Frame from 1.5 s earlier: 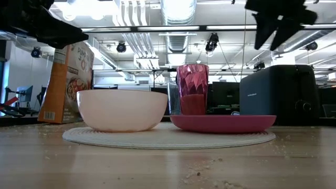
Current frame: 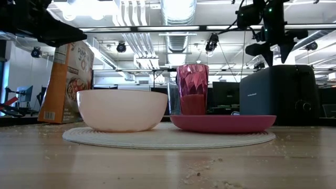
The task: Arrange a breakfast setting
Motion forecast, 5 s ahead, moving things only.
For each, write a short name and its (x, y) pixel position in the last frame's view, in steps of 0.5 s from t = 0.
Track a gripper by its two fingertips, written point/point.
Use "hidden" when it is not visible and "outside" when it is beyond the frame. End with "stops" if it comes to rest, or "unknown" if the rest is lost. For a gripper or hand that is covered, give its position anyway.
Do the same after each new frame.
robot's right gripper: (268, 68)/(278, 65) (269, 72)/(277, 69) (269, 76)/(275, 75) (266, 75)/(271, 74) (264, 73)/(268, 72) (265, 73)/(269, 72) (271, 77)/(274, 76) (271, 77)/(272, 77) (264, 67)/(264, 67) (258, 46)/(258, 46) (239, 39)/(239, 39)

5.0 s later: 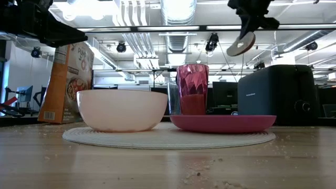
sliced bagel half: (241, 44) (235, 57) (229, 70) (225, 83) (227, 97) (227, 118) hidden hidden hidden hidden hidden
robot's left gripper: (87, 38)/(85, 36) (87, 37)/(84, 34) (87, 37)/(84, 34) (87, 38)/(84, 35) (87, 38)/(84, 35) (87, 38)/(84, 35) (88, 39)/(84, 37) (87, 37)/(81, 33) (86, 37)/(79, 32) (88, 33)/(79, 27) (88, 32)/(80, 26)
robot's right gripper: (239, 39)/(239, 39) (236, 45)/(236, 45) (227, 54)/(227, 55) (222, 64)/(222, 64) (222, 70)/(225, 75) (250, 49)/(256, 56) outside outside outside outside outside

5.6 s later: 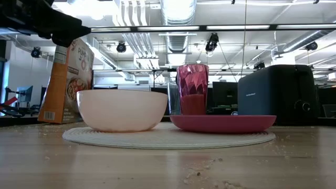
red apple: hidden hidden hidden hidden (226, 8) (182, 0) (148, 2) (131, 5) (130, 7) stops
robot's left gripper: (90, 31)/(82, 25) (91, 27)/(83, 20) (91, 26)/(84, 19) (92, 23)/(84, 16) (94, 17)/(86, 6) (98, 4)/outside outside (110, 0)/outside (120, 8)/outside (129, 3)/outside (125, 3)/outside
robot's right gripper: outside outside outside outside/(329, 16) outside outside outside outside outside/(140, 3) stops

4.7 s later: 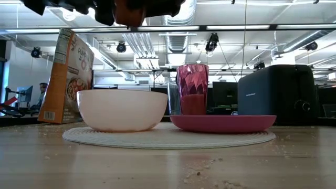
red apple: (129, 8) (129, 9) (129, 9) (130, 8) (122, 3) (121, 10) (120, 17) (123, 30) (130, 52) (131, 71) (131, 81)
robot's left gripper: (128, 3)/outside (125, 4)/outside (121, 12)/(105, 3) (127, 8)/outside outside (137, 4)/outside (134, 13)/(123, 6) (135, 17)/(128, 14) (140, 47)/(137, 57) (141, 68)/(137, 80) (142, 78)/(133, 89)
robot's right gripper: outside/(139, 5) outside/(139, 6) outside/(139, 8) outside/(139, 6) outside outside outside/(140, 6) outside/(171, 3) (208, 15)/(215, 21) (217, 18)/(226, 24) (216, 18)/(225, 24)

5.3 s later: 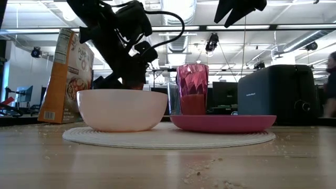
red apple: (132, 86) (137, 88) (141, 91) (146, 98) (154, 104) (161, 110) stops
robot's left gripper: (143, 83)/(131, 92) (148, 84)/(136, 94) (151, 89)/(138, 98) (151, 97)/(137, 106) (156, 101)/(142, 110) (158, 101)/(141, 112) (159, 95)/(141, 109) (162, 96)/(145, 110) (160, 86)/(156, 98) (157, 88)/(169, 82) (152, 99)/(169, 91)

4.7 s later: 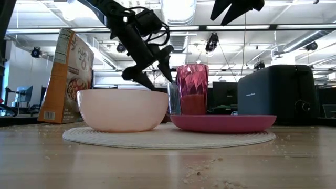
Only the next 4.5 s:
red apple: (161, 113) (161, 113) (161, 113) (162, 110) (164, 106) (166, 102) (161, 94) (156, 92) (154, 96) (155, 96)
robot's left gripper: (155, 89)/(170, 82) (152, 101)/(169, 92) (151, 112)/(169, 104) (152, 118)/(167, 112) (156, 116)/(166, 112) (164, 107)/(173, 102) (160, 94)/(165, 87) (153, 96)/(155, 91) (152, 100)/(153, 98) (155, 100)/(155, 98)

